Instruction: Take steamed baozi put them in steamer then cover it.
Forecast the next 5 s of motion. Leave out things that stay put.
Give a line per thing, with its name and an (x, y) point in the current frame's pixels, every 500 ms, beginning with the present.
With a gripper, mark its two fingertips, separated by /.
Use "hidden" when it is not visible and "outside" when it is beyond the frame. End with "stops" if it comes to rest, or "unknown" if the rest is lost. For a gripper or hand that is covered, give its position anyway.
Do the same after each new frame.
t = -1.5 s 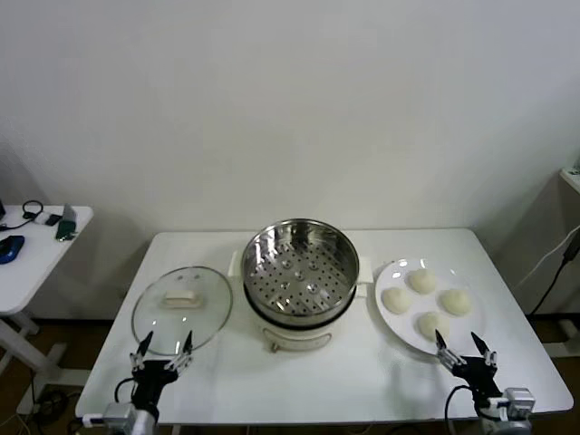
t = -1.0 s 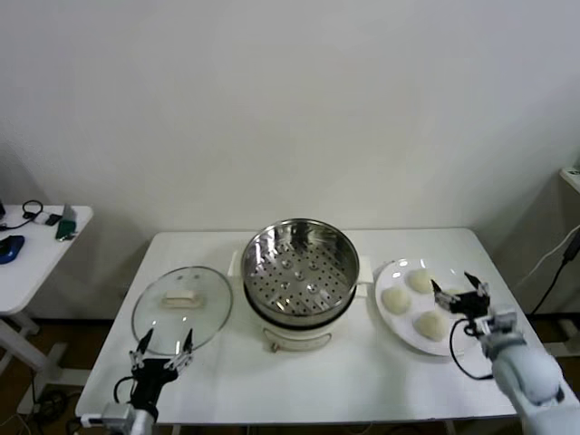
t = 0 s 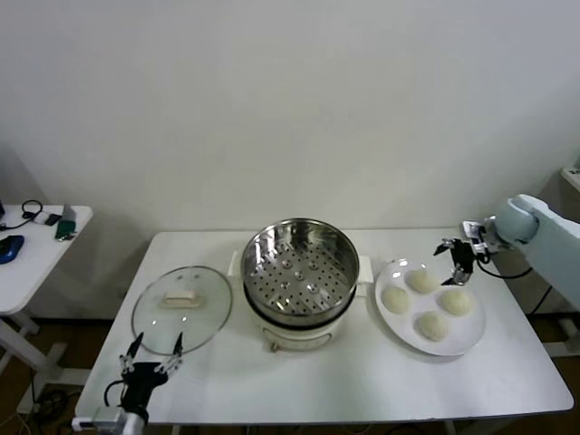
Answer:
white baozi: (422, 281) (421, 281) (421, 281) (411, 260) (387, 224) (330, 232) (302, 244) stops
robot's right gripper: (437, 261)/(445, 290) (431, 267)/(441, 294) (422, 269)/(429, 292) (418, 259)/(424, 278) (365, 192)/(380, 210) (303, 221)/(326, 231) (293, 243)/(314, 249) (287, 242)/(317, 251) (335, 205)/(361, 230) (401, 254)/(414, 285) (401, 278)/(410, 308)

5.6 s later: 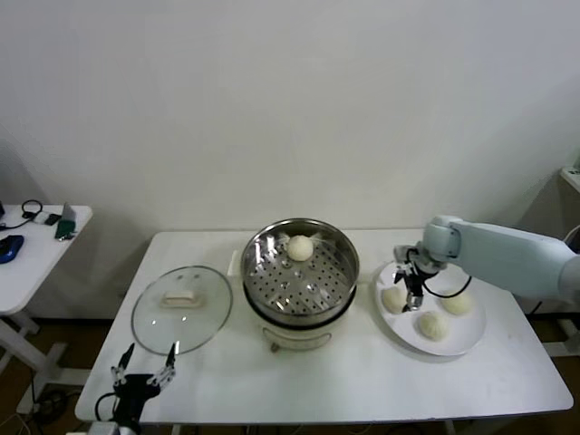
white baozi: (396, 300) (393, 299) (402, 257) (350, 257) (298, 257) (275, 260) (272, 266) (270, 271) stops
white baozi: (433, 325) (433, 325) (433, 325) (433, 325) (433, 325) (433, 325) (433, 325) (433, 325) (433, 325) (433, 323) (430, 310)
robot's left gripper: (134, 346)/(172, 346) (133, 345)/(172, 345) (134, 341)/(174, 341) (138, 336)/(177, 337) (141, 339)/(180, 338) (142, 342)/(181, 342) (144, 339)/(183, 340) (146, 334)/(185, 334) (142, 336)/(181, 336) (141, 340)/(180, 340) (140, 342)/(179, 341)
robot's right gripper: (397, 284)/(404, 313) (396, 289)/(400, 307) (400, 237)/(406, 255) (319, 202)/(326, 222) (277, 240)/(286, 259) (272, 259)/(280, 277) (272, 246)/(286, 275) (365, 231)/(382, 261) (431, 286)/(446, 319) (437, 306)/(450, 338) (434, 313)/(443, 342)

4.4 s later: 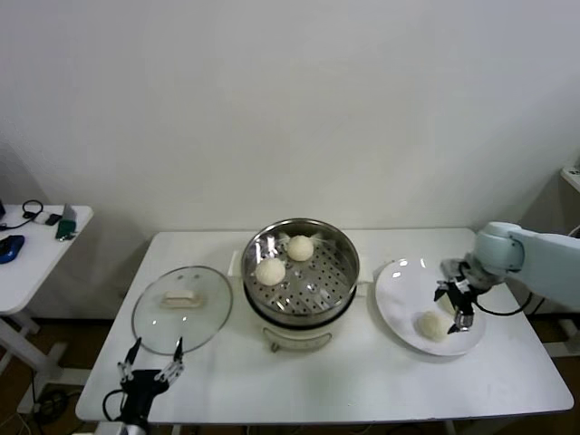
white baozi: (433, 325) (431, 313) (428, 300) (403, 276) (344, 235) (314, 283) (298, 298) stops
robot's right gripper: (438, 303)/(450, 336) (434, 312)/(444, 342) (430, 309)/(438, 334) (406, 236)/(420, 259) (333, 231)/(360, 247) (303, 280)/(331, 286) (287, 294)/(315, 299) (299, 260)/(334, 271) (404, 216)/(431, 241) (454, 258)/(472, 287) (459, 282)/(474, 311)

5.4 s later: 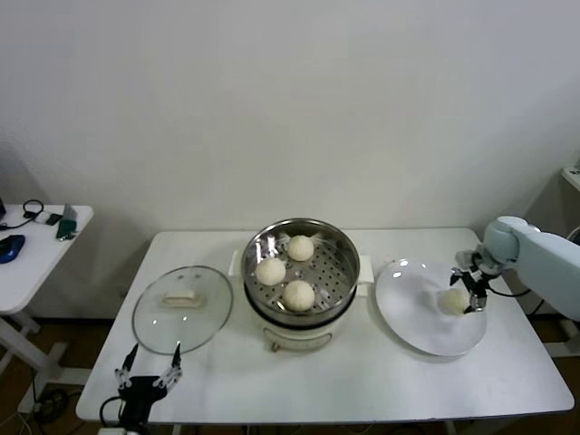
white baozi: (456, 302) (454, 300) (437, 260) (387, 256) (338, 253) (328, 259) (327, 267) (327, 274) stops
robot's left gripper: (138, 346)/(178, 345) (139, 344)/(179, 343) (141, 339)/(181, 338) (138, 334)/(178, 333) (133, 332)/(174, 331) (135, 333)/(175, 332) (133, 332)/(174, 331) (123, 322)/(166, 322) (128, 306)/(171, 309) (119, 299)/(162, 306) (118, 292)/(153, 307)
robot's right gripper: (453, 286)/(467, 315) (453, 288)/(463, 311) (435, 248)/(444, 271) (356, 201)/(365, 227) (327, 233)/(337, 258) (328, 257)/(339, 281) (327, 248)/(341, 279) (317, 175)/(309, 207) (408, 154)/(381, 174) (469, 214)/(436, 225) (473, 310)/(438, 314)

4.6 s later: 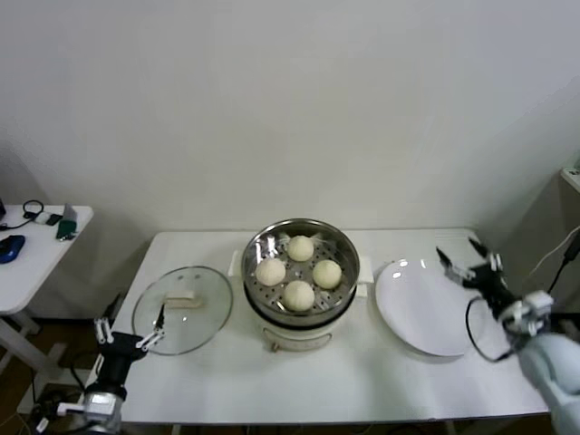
glass lid with white handle: (182, 309) (182, 309) (182, 309) (182, 309) (181, 309) (180, 308) (179, 308) (162, 285) (165, 250) (219, 245) (277, 250)
robot's left gripper: (118, 298)/(162, 306) (125, 293)/(155, 310) (162, 293)/(174, 312) (172, 288)/(179, 307) (173, 277)/(179, 296) (174, 279)/(177, 291) (176, 286)/(176, 288) (150, 264)/(152, 266) (140, 223)/(142, 225) (201, 216)/(202, 218) (264, 219)/(265, 221)
robot's right gripper: (473, 239)/(439, 248) (472, 318)/(437, 321) (469, 344)/(432, 344) (470, 354)/(432, 354) (472, 360)/(434, 358) (470, 361)/(432, 360) (468, 360)/(430, 360) (466, 358)/(427, 358) (463, 350)/(425, 351) (464, 348)/(425, 348) (469, 348)/(430, 347)

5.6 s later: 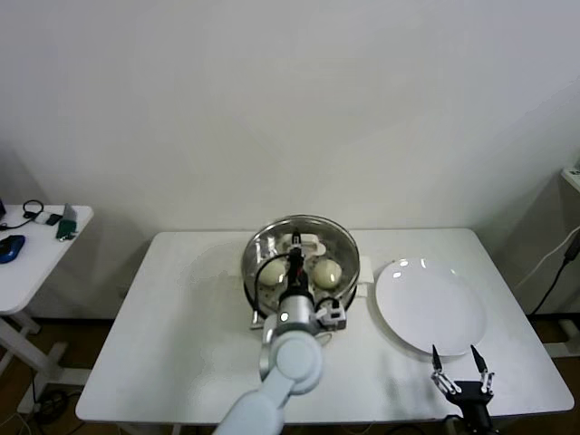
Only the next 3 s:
robot's left gripper: (295, 230)/(295, 232) (296, 236)/(297, 238) (294, 234)/(294, 236) (294, 237)/(294, 239) (292, 230)/(293, 243) (288, 224)/(298, 251) (254, 229)/(281, 255)

